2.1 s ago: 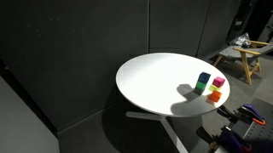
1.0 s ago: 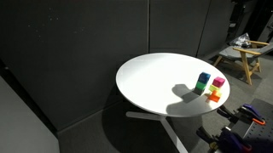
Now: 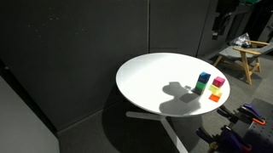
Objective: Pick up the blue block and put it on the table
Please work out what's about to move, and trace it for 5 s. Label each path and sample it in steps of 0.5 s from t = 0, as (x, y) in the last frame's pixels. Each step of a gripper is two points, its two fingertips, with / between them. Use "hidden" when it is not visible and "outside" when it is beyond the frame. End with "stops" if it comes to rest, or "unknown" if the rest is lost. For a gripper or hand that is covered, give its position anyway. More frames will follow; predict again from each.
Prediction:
gripper: (222, 36)/(215, 40) (219, 41)/(212, 46) (213, 47)/(206, 52) (213, 53)/(207, 58) (215, 60)/(208, 65) (216, 63)/(209, 68) (216, 63)/(209, 68) (213, 63)/(206, 69) (211, 66)/(204, 71) (211, 68)/(205, 74) (213, 69)/(206, 74)

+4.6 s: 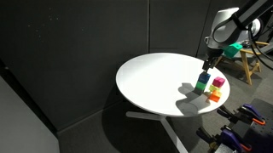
gripper: (212, 69)/(205, 74) (213, 69)/(206, 74) (214, 70)/(206, 75) (213, 71)/(205, 76) (211, 71)/(204, 75) (211, 72)/(203, 77) (211, 73)/(203, 78) (210, 73)/(203, 78) (208, 77)/(204, 80) (208, 77)/(204, 79) (207, 75)/(204, 77)

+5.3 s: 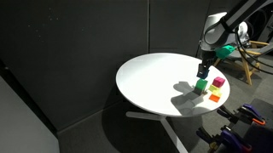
blue block: (203, 74) (198, 76) (193, 78) (192, 83) (190, 88) (187, 93) (183, 94) (184, 95) (185, 95) stops
gripper: (206, 73)/(202, 76) (200, 72)/(197, 75) (196, 77)/(193, 80) (194, 82)/(192, 85) (193, 86)/(191, 90) (189, 91)/(187, 95) (185, 92)/(183, 96) (187, 93)/(184, 97) (189, 93)/(185, 97) stops

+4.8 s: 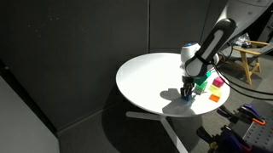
gripper: (190, 94)/(186, 98) (189, 94)/(186, 97) (191, 92)/(184, 98) (191, 90)/(184, 97) (191, 86)/(184, 92) (195, 81)/(188, 87) (203, 76)/(196, 82) (209, 72)/(201, 79) (211, 68)/(202, 74) (210, 64)/(201, 70) (210, 63)/(201, 68)

